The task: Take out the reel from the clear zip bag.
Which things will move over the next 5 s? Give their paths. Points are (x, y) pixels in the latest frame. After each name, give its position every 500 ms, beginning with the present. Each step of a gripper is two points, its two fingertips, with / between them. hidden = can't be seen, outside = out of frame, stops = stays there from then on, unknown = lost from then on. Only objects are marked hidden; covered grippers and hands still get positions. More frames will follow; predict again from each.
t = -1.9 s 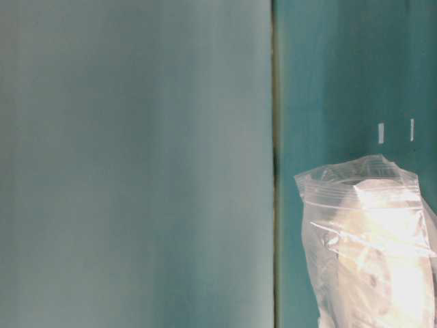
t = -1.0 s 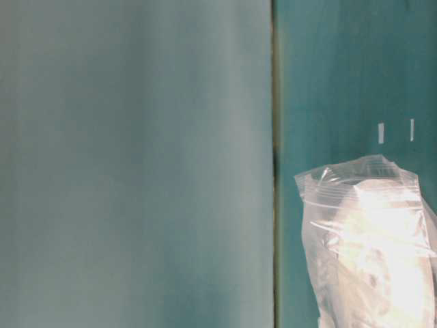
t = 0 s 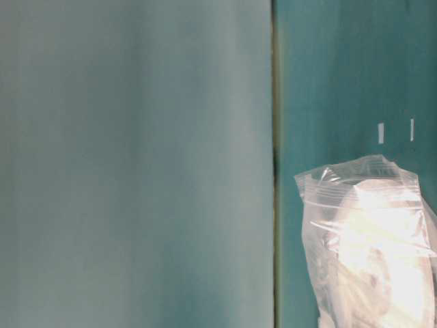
black robot gripper: outside outside outside outside outside (266, 127)/(296, 95) (326, 165)/(347, 130) (343, 196)/(363, 163) (351, 204)/(375, 174) (362, 201)/(377, 186) (368, 189)/(377, 179)

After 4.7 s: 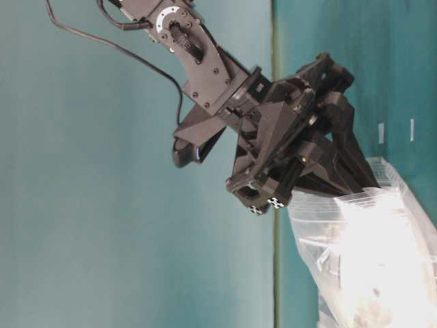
white plastic reel: (384, 289) (385, 271) (386, 253) (386, 209) (384, 160) (384, 117) (383, 74) (382, 36) (382, 34) stops
clear zip bag: (374, 266) (375, 262) (375, 258) (381, 258) (384, 258) (384, 258) (384, 258) (384, 258) (385, 259) (385, 263) (384, 265)
black robot gripper: (367, 200)/(378, 191) (369, 181)/(377, 171) (372, 162)/(375, 151) (375, 118)/(377, 106) (375, 71)/(378, 59) outside outside outside outside outside outside

